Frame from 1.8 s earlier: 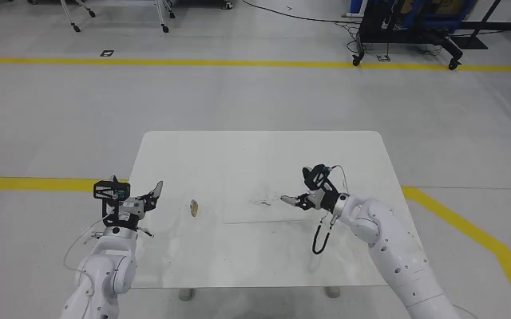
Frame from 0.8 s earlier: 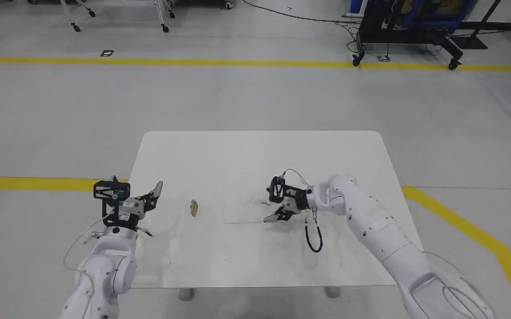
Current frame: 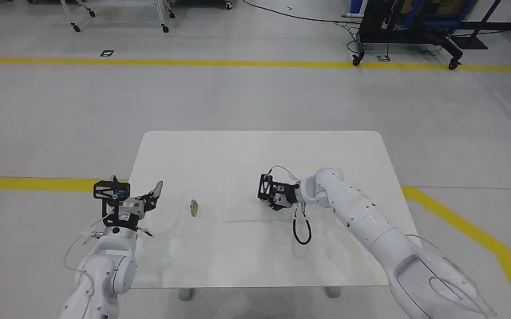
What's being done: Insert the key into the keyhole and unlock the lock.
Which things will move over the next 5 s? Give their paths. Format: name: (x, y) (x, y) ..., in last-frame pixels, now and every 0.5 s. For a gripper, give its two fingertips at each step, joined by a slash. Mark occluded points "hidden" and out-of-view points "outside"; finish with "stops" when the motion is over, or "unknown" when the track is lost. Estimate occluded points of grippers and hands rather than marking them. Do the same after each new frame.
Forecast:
small silver key: (266, 202) hidden (274, 195) (279, 194) (284, 193) (284, 192) (266, 194) (248, 198) (246, 199) stops
robot's left gripper: (116, 178)/(167, 184) (116, 178)/(167, 184) (116, 178)/(167, 184) (116, 178)/(167, 184) (176, 187)/(200, 214) (201, 185)/(213, 214) (230, 184)/(230, 213) (242, 195)/(243, 209) (244, 199)/(245, 209) (247, 204)/(247, 207) (242, 199)/(242, 200)
robot's right gripper: (261, 202)/(261, 202) (259, 203)/(259, 203) (272, 195)/(272, 195) (279, 201)/(280, 201) (288, 189)/(288, 189) (285, 189)/(285, 189) (270, 185)/(270, 184) (247, 194)/(247, 194) (248, 191)/(248, 191) stops

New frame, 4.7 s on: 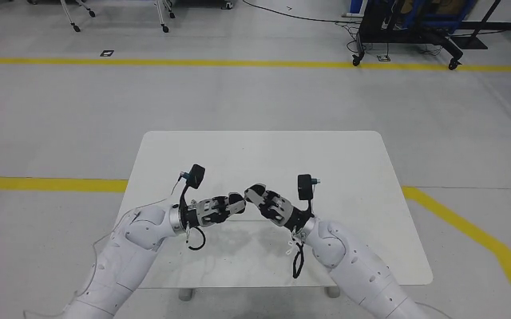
small silver key: (244, 199) (244, 198) (244, 198) (242, 195) (240, 191) (238, 187) (242, 196) (249, 208) (255, 221) (257, 223) (268, 210)
robot's left gripper: (246, 204)/(246, 205) (243, 200)/(243, 200) (239, 192)/(236, 209) (241, 200)/(241, 200) (238, 196)/(238, 196) (231, 190)/(231, 190) (248, 209)/(248, 209) (254, 225)/(254, 225) (254, 225)/(254, 226) (254, 224)/(254, 225) (244, 200)/(244, 221)
robot's right gripper: (246, 190)/(246, 190) (249, 190)/(249, 190) (250, 191)/(250, 190) (246, 192)/(247, 192) (247, 194)/(248, 188) (250, 209)/(255, 182) (263, 237)/(267, 197) (263, 237)/(263, 211) (259, 232)/(259, 220) (259, 227)/(259, 227) (268, 214)/(268, 214)

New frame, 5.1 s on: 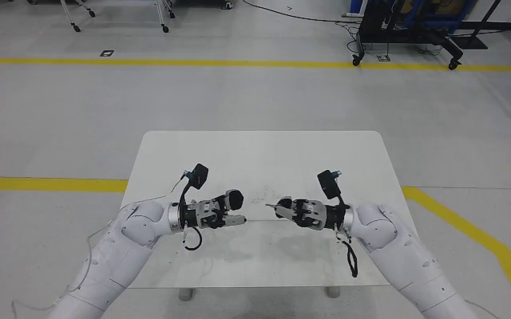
small silver key: (271, 206) (273, 205) (273, 205) (273, 205) (273, 205) (273, 205) (273, 205) (273, 205) (270, 197) (263, 184) (264, 175)
brass padlock: hidden hidden (194, 208) (194, 208) (194, 208) (199, 205) (208, 201) (218, 196) (223, 197) (229, 188) (235, 182)
robot's left gripper: (242, 198)/(243, 224) (226, 191)/(234, 230) (179, 211)/(201, 236) (184, 205)/(200, 217) (188, 204)/(201, 212) (192, 203)/(200, 207) (195, 206)/(196, 206) (218, 194)/(219, 195) (229, 198)/(229, 198) (234, 176)/(234, 176) (240, 180)/(240, 180)
robot's right gripper: (274, 210)/(274, 209) (276, 208)/(276, 208) (276, 208)/(276, 208) (276, 208)/(276, 208) (276, 208)/(276, 208) (276, 208)/(276, 208) (276, 208)/(276, 208) (276, 208)/(276, 208) (274, 204)/(274, 204) (265, 186)/(265, 186) (262, 183)/(262, 183)

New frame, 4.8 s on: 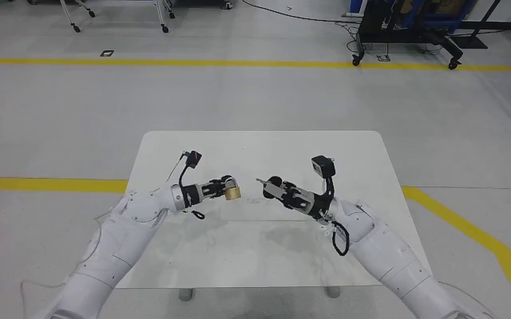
small silver key: (262, 182) (267, 164) (268, 163) (267, 168) (281, 169) (274, 175) (265, 178) (260, 179) (257, 178) (251, 179) (252, 178)
brass padlock: (232, 190) (241, 171) (241, 169) (242, 173) (244, 175) (247, 176) (248, 172) (248, 168) (245, 165) stops
robot's left gripper: (237, 182)/(237, 182) (247, 165)/(247, 165) (246, 163)/(246, 163) (247, 169)/(247, 169) (247, 172)/(247, 172) (251, 173)/(251, 173) (252, 170)/(252, 170) (251, 160)/(251, 160) (250, 159)/(250, 159) stops
robot's right gripper: (264, 185)/(264, 185) (268, 168)/(268, 168) (269, 166)/(269, 166) (268, 172)/(268, 172) (282, 173)/(282, 172) (276, 177)/(276, 177) (265, 182)/(265, 181) (272, 175)/(272, 175) (264, 178)/(264, 178) (253, 179)/(253, 179) (255, 179)/(255, 178)

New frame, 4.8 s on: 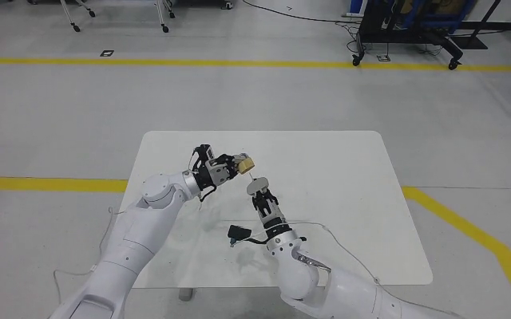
brass padlock: (245, 163) (246, 164) (247, 165) (247, 165) (247, 166) (248, 166) (248, 168) (249, 170) (248, 171) (248, 173) (248, 176)
robot's left gripper: (249, 156)/(249, 156) (250, 158)/(250, 158) (250, 158)/(250, 158) (249, 158)/(249, 158) (249, 159)/(249, 158) (251, 160)/(251, 160) (256, 167)/(256, 167) (254, 165)/(254, 165) (251, 163)/(251, 162) (251, 167)/(251, 167) (253, 171)/(253, 170)
robot's right gripper: (256, 178)/(256, 178) (254, 179)/(254, 179) (257, 178)/(257, 178) (256, 178)/(256, 178) (255, 178)/(255, 178) (253, 177)/(253, 177) (254, 177)/(254, 177) (260, 180)/(252, 172) (265, 189)/(249, 171) (242, 204)/(261, 170) (261, 183)/(264, 178)

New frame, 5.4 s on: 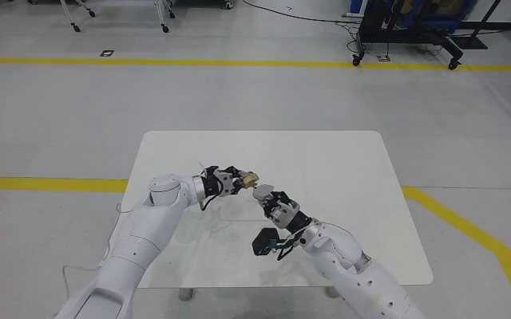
small silver key: (253, 183) (253, 183) (253, 182) (252, 182) (252, 182) (251, 179) (250, 176) (252, 178) (252, 178) (247, 174) (244, 171)
brass padlock: (249, 179) (249, 178) (248, 177) (248, 177) (249, 176) (249, 174) (248, 171) (248, 171) (248, 172) (243, 168) (240, 166)
robot's left gripper: (254, 174)/(254, 174) (253, 175)/(253, 175) (253, 174)/(253, 174) (253, 173)/(253, 172) (253, 173)/(253, 173) (253, 171)/(253, 171) (252, 166)/(252, 165) (253, 166)/(253, 165) (253, 166)/(253, 166) (251, 164)/(251, 164) (243, 159)/(243, 159)
robot's right gripper: (253, 188)/(253, 188) (248, 190)/(248, 189) (246, 187)/(246, 187) (248, 187)/(248, 187) (247, 182)/(247, 182) (248, 190)/(248, 190) (257, 187)/(257, 186) (256, 187)/(256, 186) (253, 177)/(253, 177) (254, 175)/(255, 174) (258, 196)/(261, 164)

